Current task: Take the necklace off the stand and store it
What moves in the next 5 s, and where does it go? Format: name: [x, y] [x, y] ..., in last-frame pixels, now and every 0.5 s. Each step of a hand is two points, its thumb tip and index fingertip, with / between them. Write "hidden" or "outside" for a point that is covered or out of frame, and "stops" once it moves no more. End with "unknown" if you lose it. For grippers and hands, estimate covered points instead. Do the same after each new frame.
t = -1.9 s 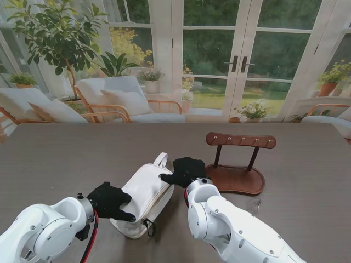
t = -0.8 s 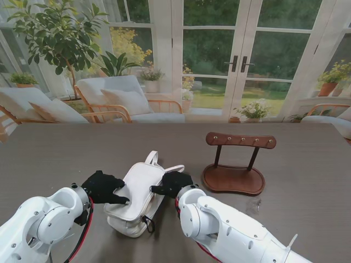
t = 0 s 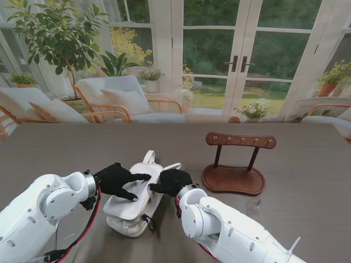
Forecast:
left hand: [137, 199]/[150, 177] [140, 198]/[153, 180] [144, 197]/[155, 181] [145, 196]/[155, 181] [142, 197]/[154, 180] [140, 198]/[152, 180] [139, 198]/[151, 180] [137, 199]/[150, 180] stops
right hand: [149, 186]/[162, 174] [151, 187]/[162, 175] [158, 185]/[170, 178] [161, 199]/[172, 188] [159, 228]/[168, 205] [153, 234]/[163, 207] [148, 229]/[157, 207] [158, 216]/[160, 207] [161, 220]/[160, 208] [159, 213]/[160, 205] [157, 206]/[159, 201]

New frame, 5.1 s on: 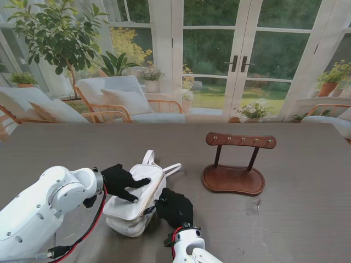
right hand: [156, 205]/[159, 201] [155, 198]/[157, 194] [155, 193]/[156, 188] [156, 186]/[158, 181] [159, 180]/[160, 175] [160, 174]/[162, 169] [161, 169]/[163, 163] [163, 164]/[165, 159] [165, 161]/[166, 156] [165, 156]/[166, 151] [164, 153]/[164, 148]

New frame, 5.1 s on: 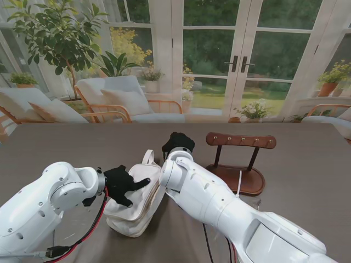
left hand: [132, 205]/[150, 180] [131, 205]/[150, 180] [131, 206]/[150, 180] [130, 207]/[150, 180] [129, 208]/[150, 181] [129, 211]/[148, 184] [128, 213]/[145, 187] [128, 212]/[138, 189] [128, 221]/[133, 196] [123, 231]/[131, 196] [116, 231]/[127, 197]
right hand: [164, 152]/[163, 148] [164, 152]/[163, 148] [161, 152]/[160, 148] [156, 153]/[154, 148] [159, 155]/[159, 149] [169, 159]/[169, 153] [172, 165]/[171, 160] [172, 167]/[171, 163] [171, 170]/[170, 164] [170, 176]/[170, 165] [169, 181]/[169, 171]

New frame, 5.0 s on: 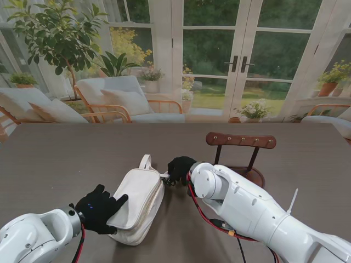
white zippered pouch: [133, 206] [136, 204] [138, 201] [140, 201] [143, 201] [147, 192] [142, 197] [138, 200] stops
left hand: [116, 231]/[127, 197] [112, 218]/[122, 187] [108, 204]/[116, 177] [107, 190]/[113, 167] [112, 179]/[117, 156] [127, 167]/[134, 146] [116, 177]/[124, 156] [103, 188]/[114, 163] [119, 192]/[131, 167] [143, 196]/[158, 170] [148, 208]/[161, 179]
right hand: [169, 181]/[169, 171] [169, 194]/[168, 184] [169, 208]/[167, 197] [167, 222]/[165, 211] [165, 230]/[166, 218] [169, 225]/[171, 214] [170, 219]/[171, 208] [169, 217]/[169, 208] [169, 216]/[170, 207] stops

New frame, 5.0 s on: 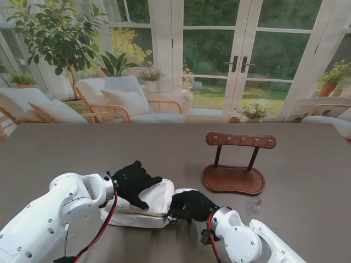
left hand: [148, 208]/[161, 179] [146, 209]/[158, 179] [145, 209]/[156, 180] [144, 209]/[155, 180] [145, 209]/[157, 181] [144, 209]/[158, 183] [145, 212]/[159, 188] [147, 216]/[162, 193] [149, 213]/[162, 192] [151, 212]/[162, 190] [149, 212]/[160, 193]
right hand: [170, 214]/[171, 206] [179, 214]/[178, 205] [175, 218]/[177, 205] [175, 217]/[176, 205] [175, 212]/[177, 205] [175, 210]/[176, 204] [174, 209]/[176, 203] [174, 209]/[176, 202] [175, 206]/[176, 200] [174, 204]/[176, 198] [173, 198]/[175, 193]

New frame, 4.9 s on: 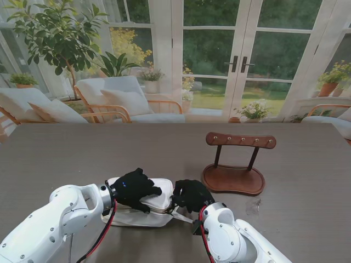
white zippered pouch: [138, 202] [136, 202] [136, 203] [136, 203] [136, 204] [136, 204] [135, 205] [134, 206] stops
left hand: [149, 212]/[161, 192] [145, 213]/[157, 196] [144, 213]/[156, 197] stops
right hand: [173, 199]/[175, 193] [173, 193]/[177, 188] [175, 192]/[178, 187] [176, 189]/[179, 185] [176, 186]/[180, 181] [176, 184]/[180, 179] [176, 182]/[180, 178] [175, 180]/[179, 176] [172, 177]/[177, 173] [171, 175]/[175, 170] [170, 174]/[174, 169]

